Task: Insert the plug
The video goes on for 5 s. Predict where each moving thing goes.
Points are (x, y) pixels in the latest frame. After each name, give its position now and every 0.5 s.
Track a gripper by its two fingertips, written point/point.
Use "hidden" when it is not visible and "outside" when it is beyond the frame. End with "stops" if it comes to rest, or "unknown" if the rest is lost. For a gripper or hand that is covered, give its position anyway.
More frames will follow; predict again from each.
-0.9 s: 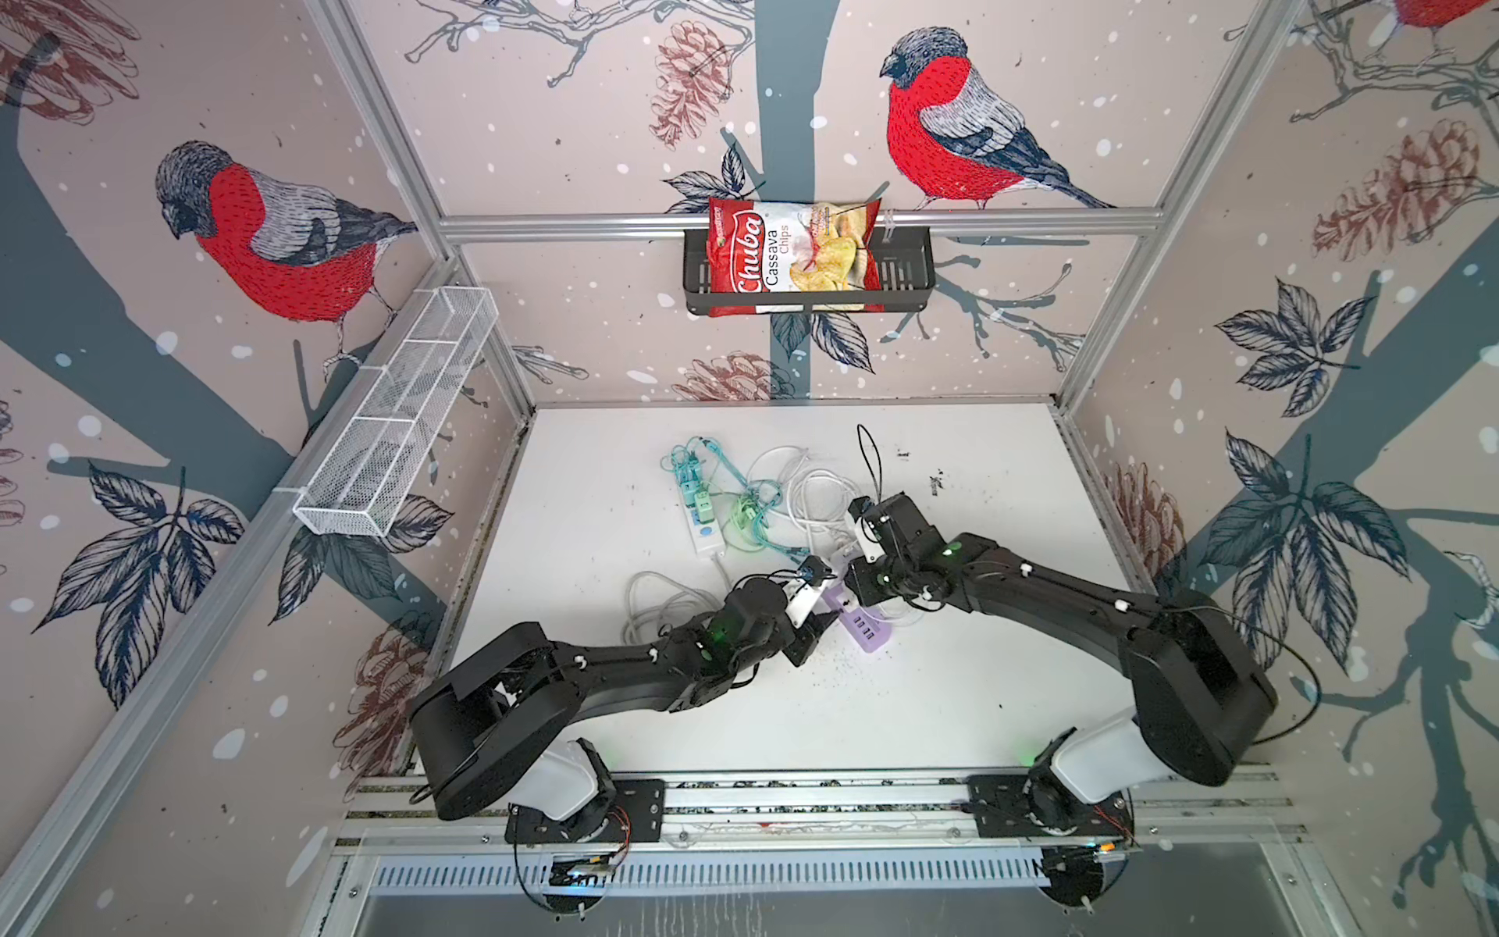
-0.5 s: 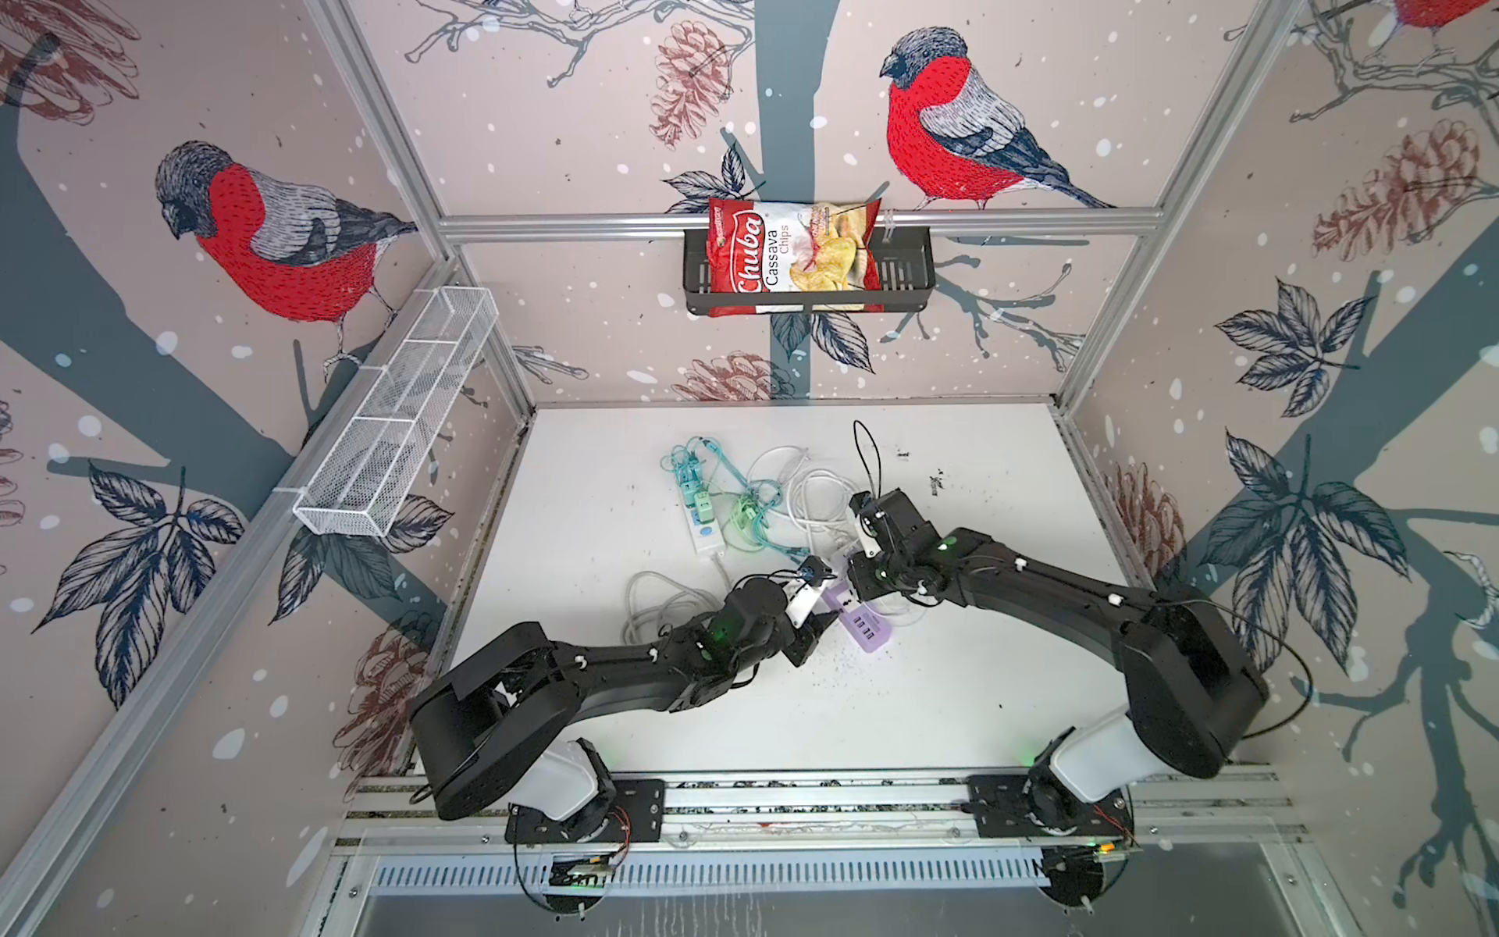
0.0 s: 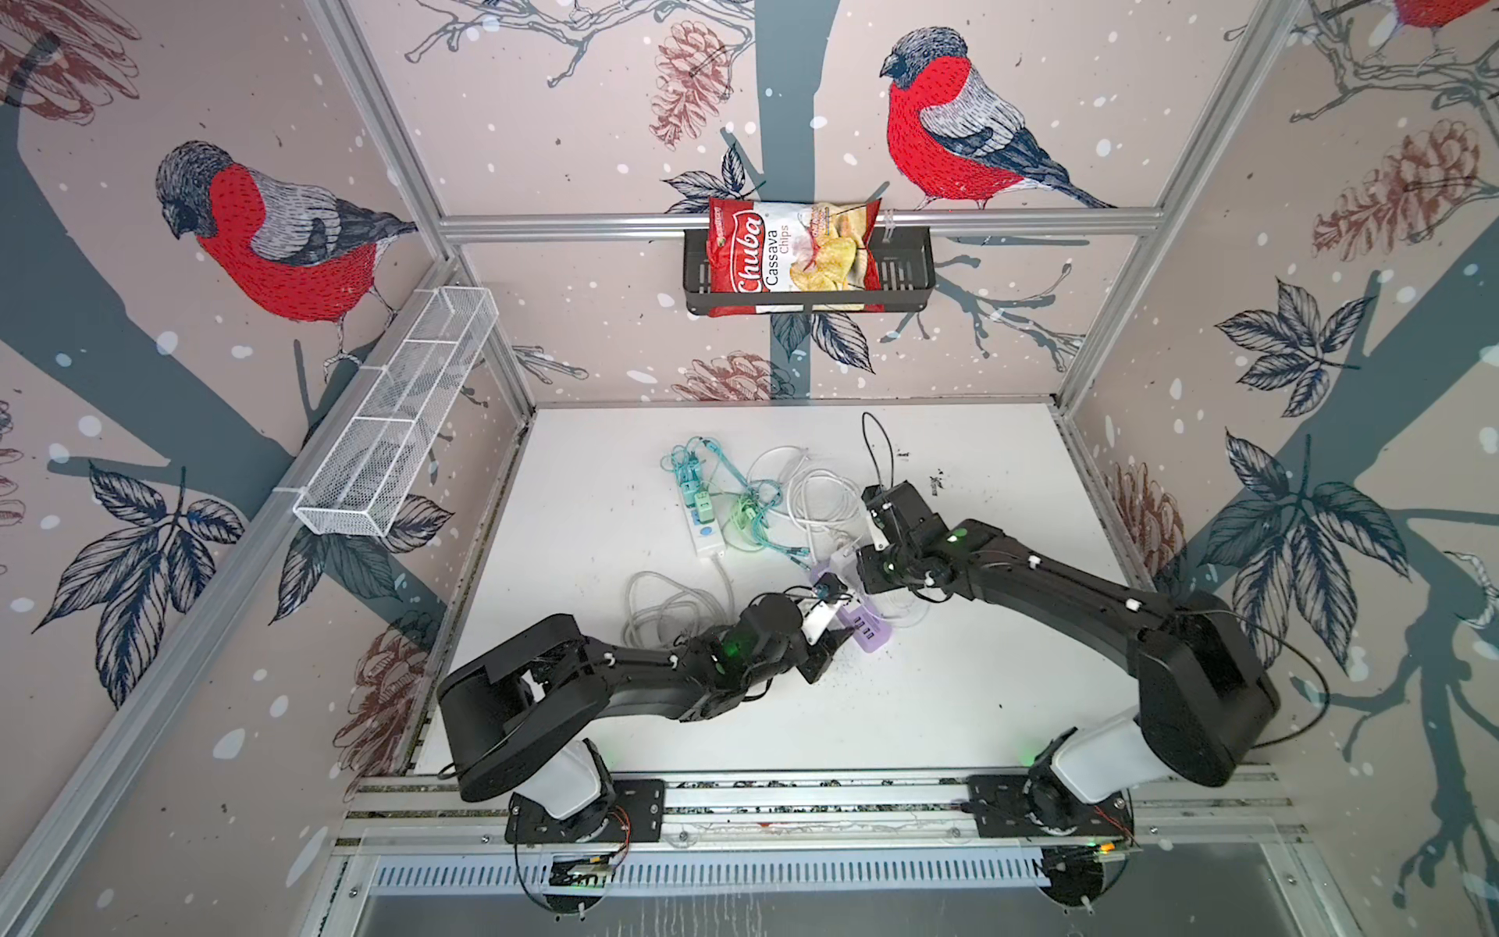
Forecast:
white plug with cable: (888, 588) (910, 582) (1019, 567) (989, 603) (924, 617) hidden (885, 604) (880, 601) stops
robot's left gripper: (836, 612)/(853, 631) (875, 602)/(896, 619) (945, 562)/(967, 578) (878, 569)/(901, 583) (828, 609)/(851, 621) (814, 608)/(837, 617) (807, 608)/(830, 617) (796, 610)/(819, 619) (790, 610)/(813, 619) (774, 615)/(799, 626) (759, 605)/(791, 617)
robot's right gripper: (859, 570)/(874, 566) (904, 546)/(918, 549) (1042, 483)/(1057, 493) (992, 559)/(1008, 566) (899, 575)/(915, 576) (853, 592)/(869, 589) (851, 584)/(865, 579) (843, 581)/(857, 575) (843, 581)/(856, 574) (835, 593)/(849, 586) (832, 595)/(846, 589)

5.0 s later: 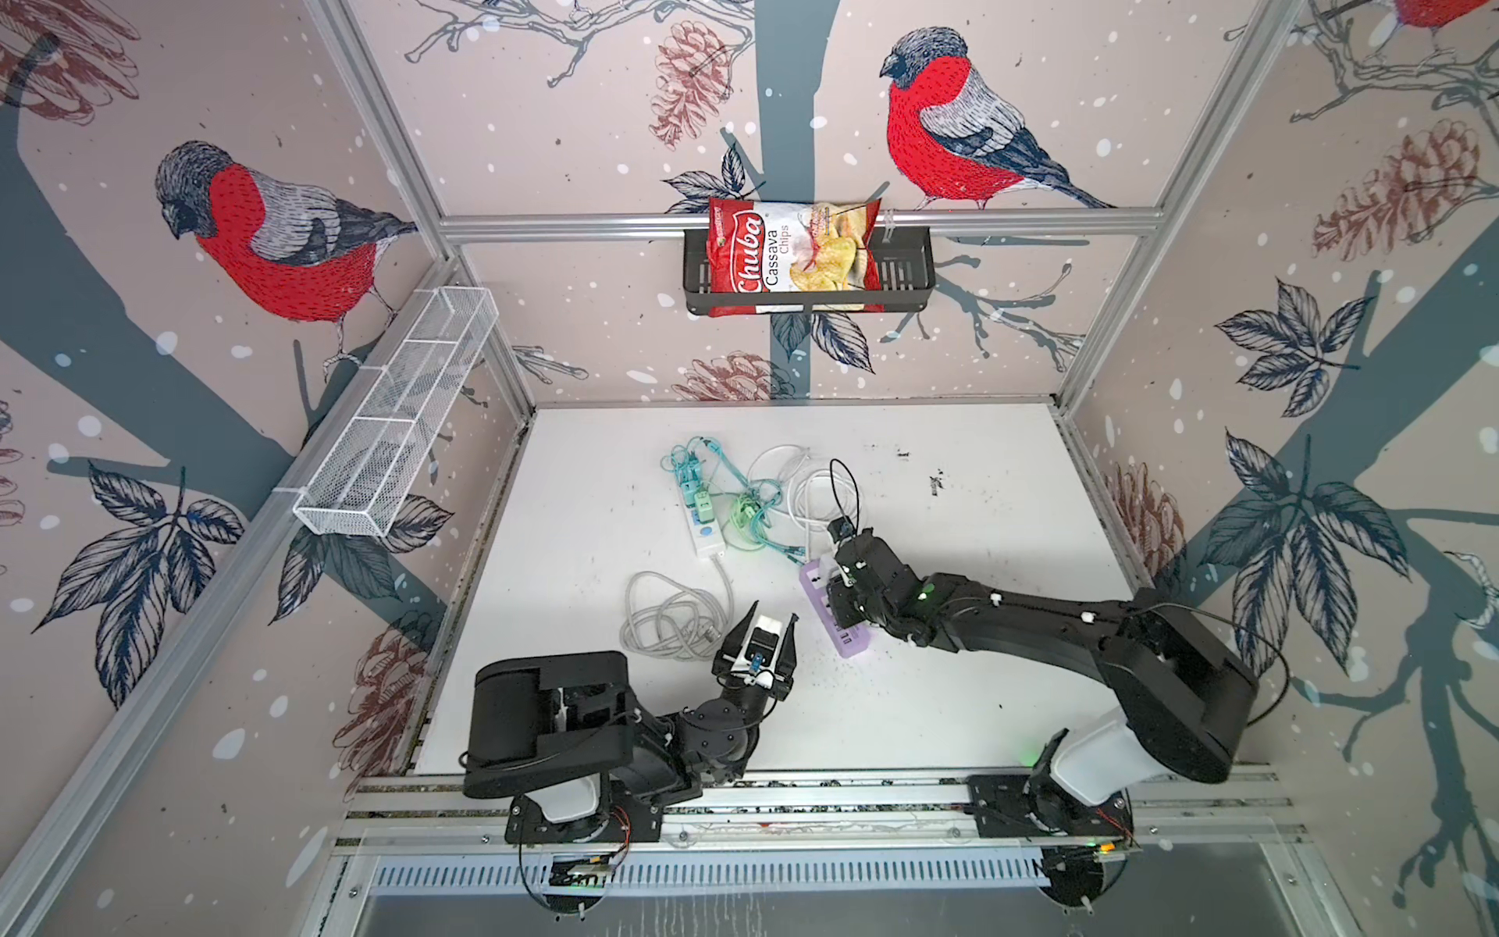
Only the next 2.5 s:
robot's left gripper: (759, 605)/(791, 617) (708, 596)/(757, 606) (613, 559)/(678, 549) (574, 540)/(634, 531) (589, 540)/(648, 538) (579, 557)/(638, 552)
robot's right gripper: (832, 595)/(846, 589) (817, 587)/(851, 572) (905, 508)/(967, 513) (1029, 507)/(1092, 533) (1005, 530)/(1066, 547) (1019, 530)/(1078, 553)

